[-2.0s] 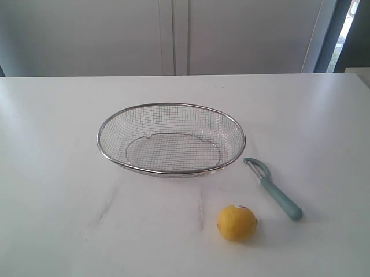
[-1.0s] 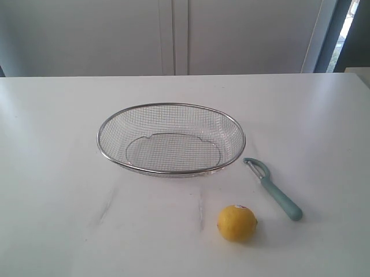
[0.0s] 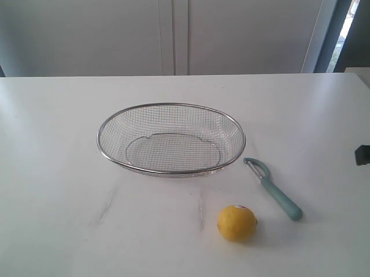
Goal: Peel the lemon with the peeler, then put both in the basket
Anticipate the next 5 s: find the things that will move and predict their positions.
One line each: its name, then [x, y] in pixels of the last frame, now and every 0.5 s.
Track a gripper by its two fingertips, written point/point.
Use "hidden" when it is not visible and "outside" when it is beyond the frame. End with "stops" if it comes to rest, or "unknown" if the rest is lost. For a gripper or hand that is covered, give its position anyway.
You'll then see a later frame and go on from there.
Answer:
teal peeler: [273, 189] [273, 189] [273, 189] [273, 189] [273, 189] [273, 189] [273, 189] [274, 190] [277, 190] [282, 182] [284, 170]
robot's right gripper: outside [359, 194]/[359, 194] [313, 191]/[313, 191] [292, 184]/[292, 184] [287, 195]/[297, 192] [280, 197]/[298, 190] [276, 205]/[293, 195] [275, 206]/[292, 197] [281, 213]/[292, 206] [282, 200]/[296, 196] [281, 189]/[296, 186]

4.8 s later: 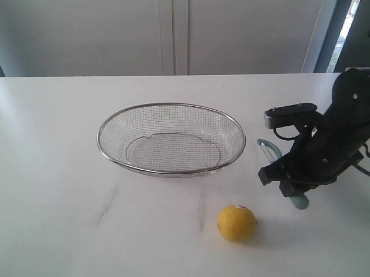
teal peeler: [284, 174] [284, 165] [282, 133] [278, 109] [280, 102] [279, 104] [280, 105] [280, 106] [280, 107] [281, 112] [283, 120]
robot's right gripper: [283, 194]/[298, 191] [282, 185]/[297, 182] [279, 154]/[294, 151] [276, 129]/[290, 126] [276, 120]/[292, 118] [275, 123]/[291, 121] [275, 123]/[291, 122] [276, 124]/[292, 122] [276, 125]/[292, 123] [276, 125]/[292, 123] [281, 138]/[297, 136]

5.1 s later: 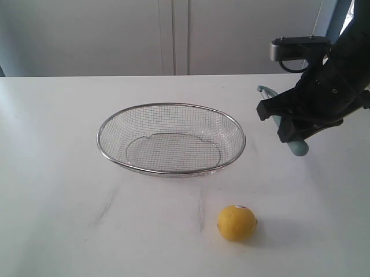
teal peeler: [283, 121] [281, 121] [279, 116] [279, 115] [279, 115] [279, 114] [279, 115] [279, 117] [282, 124] [285, 126] [284, 121]
robot's left gripper: outside outside outside outside outside outside outside outside outside [40, 239]/[43, 240] [116, 209]/[118, 210]
robot's right gripper: [281, 138]/[297, 136] [278, 138]/[294, 137] [276, 134]/[292, 133] [275, 132]/[291, 130] [275, 131]/[291, 130] [275, 132]/[291, 130] [275, 132]/[291, 131] [276, 135]/[292, 134] [279, 143]/[296, 141] [282, 143]/[299, 141] [283, 140]/[299, 138]

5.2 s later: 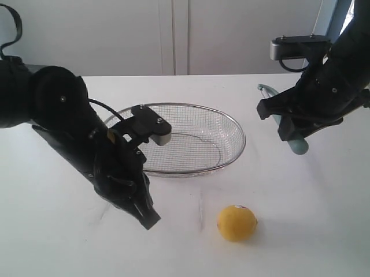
teal peeler: [283, 119] [277, 113] [273, 109] [273, 107] stops
yellow lemon: [237, 223] [237, 223] [237, 223] [237, 223] [237, 223] [237, 223] [237, 223] [235, 222] [233, 220] [232, 218] [233, 212]
robot's left gripper: [147, 206]/[148, 208] [178, 205]/[179, 207] [203, 200]/[204, 202] [216, 214]/[218, 217] [218, 194]/[244, 236] [222, 192]/[249, 233] [226, 199]/[256, 238] [225, 207]/[255, 245] [226, 212]/[253, 245] [227, 214]/[251, 244] [229, 209]/[254, 241]
robot's right gripper: [281, 137]/[297, 135] [273, 131]/[289, 129] [270, 127]/[286, 126] [269, 124]/[285, 124] stops

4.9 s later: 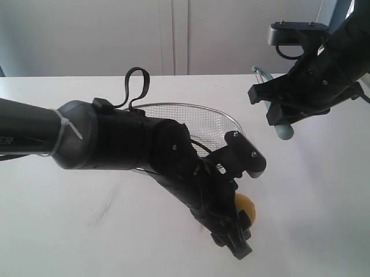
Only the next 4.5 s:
teal peeler: [273, 103] [276, 111] [276, 111] [276, 111] [276, 112] [275, 114] [254, 123] [222, 132] [169, 134] [154, 110]
yellow lemon: [235, 212] [224, 210] [195, 187] [159, 148] [140, 119] [126, 91] [109, 79] stops
robot's left gripper: [229, 209]/[255, 241] [218, 207]/[245, 240] [191, 191]/[218, 221] [152, 145]/[181, 166] [136, 135]/[161, 151] [127, 99]/[145, 109] [111, 83]/[128, 98] [110, 80]/[127, 98] [108, 78]/[126, 96] [111, 81]/[128, 98]
robot's right gripper: [268, 121]/[284, 120] [273, 128]/[289, 127] [273, 129]/[289, 128] [273, 129]/[289, 128] [273, 129]/[289, 128] [273, 131]/[289, 130] [251, 138]/[266, 139] [226, 145]/[240, 146] [161, 155]/[176, 156] [145, 143]/[159, 145]

